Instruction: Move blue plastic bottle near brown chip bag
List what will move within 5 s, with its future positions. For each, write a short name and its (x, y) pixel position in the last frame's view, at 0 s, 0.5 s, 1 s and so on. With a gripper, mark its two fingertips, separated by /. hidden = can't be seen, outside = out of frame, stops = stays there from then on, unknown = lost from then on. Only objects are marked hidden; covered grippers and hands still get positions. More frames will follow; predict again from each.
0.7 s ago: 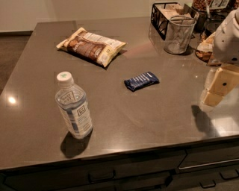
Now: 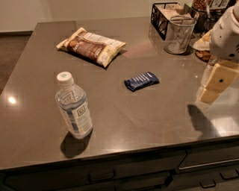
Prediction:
clear plastic bottle with blue label: (74, 107) (74, 107) (74, 107) (74, 107) (74, 107) (74, 107) (74, 107) (68, 108) (70, 94) (70, 79) (67, 73)
robot gripper: (200, 106)/(193, 46) (185, 112)/(177, 52) (159, 123)/(155, 60) (127, 136)/(130, 69) (98, 142)/(110, 75) (74, 141)/(93, 79) (57, 135)/(74, 86) (51, 120)/(63, 95) (53, 102)/(65, 80) (54, 85)/(66, 65) (51, 78)/(63, 60)

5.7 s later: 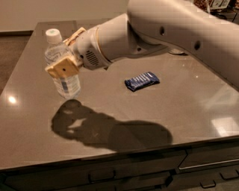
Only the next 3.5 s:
clear plastic bottle with blue label: (62, 65) (68, 55) (75, 48) (80, 46) (83, 44) (84, 44) (84, 46) (83, 48)
robot gripper: (47, 70)/(59, 53) (53, 59)/(65, 45) (61, 50)/(72, 38) (67, 46)/(78, 35) (71, 44)/(80, 34) (72, 45)/(81, 34) (71, 47)/(82, 35) (70, 50)/(82, 34)

